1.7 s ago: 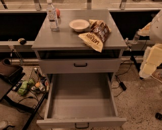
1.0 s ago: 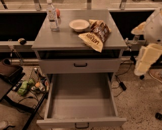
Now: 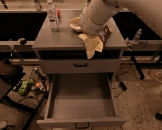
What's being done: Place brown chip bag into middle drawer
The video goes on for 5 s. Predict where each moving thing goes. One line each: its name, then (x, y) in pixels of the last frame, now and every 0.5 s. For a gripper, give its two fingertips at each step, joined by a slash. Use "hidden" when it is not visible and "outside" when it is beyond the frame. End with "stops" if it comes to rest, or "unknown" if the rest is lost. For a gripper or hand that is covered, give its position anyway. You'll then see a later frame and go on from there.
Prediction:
brown chip bag: (96, 35) (96, 35) (96, 35) (96, 35) (96, 35) (96, 35) (96, 35) (96, 35) (96, 35) (97, 34) (100, 31)
robot gripper: (69, 22)/(89, 58) (68, 18)/(89, 49) (68, 14)/(88, 41) (69, 10)/(88, 33) (73, 9)/(92, 32) (77, 12)/(96, 33) (83, 16)/(103, 37) (87, 23)/(105, 41) (90, 31)/(98, 40) (92, 32)/(97, 38) (96, 29)/(100, 33)

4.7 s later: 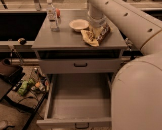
brown chip bag: (97, 34) (102, 29) (107, 25) (112, 29) (117, 49) (122, 69) (119, 75) (116, 76) (103, 85) (93, 92) (84, 95)
robot gripper: (92, 32)/(96, 37) (98, 27)/(102, 31) (104, 21)/(108, 25) (110, 23)/(114, 27) (117, 42)/(121, 48) (124, 61)/(128, 69) (123, 66)/(128, 75) (119, 68)/(124, 76) (106, 78)/(110, 87) (95, 87)/(99, 94) (87, 91)/(90, 97)

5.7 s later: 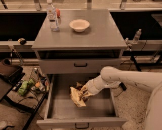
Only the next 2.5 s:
brown chip bag: (79, 95) (80, 95) (80, 99) (81, 104) stops
robot gripper: (81, 91)/(83, 96) (81, 91)/(84, 96) (79, 91)/(84, 98) (78, 88)/(86, 102) (76, 81)/(90, 106) (76, 80)/(96, 108)

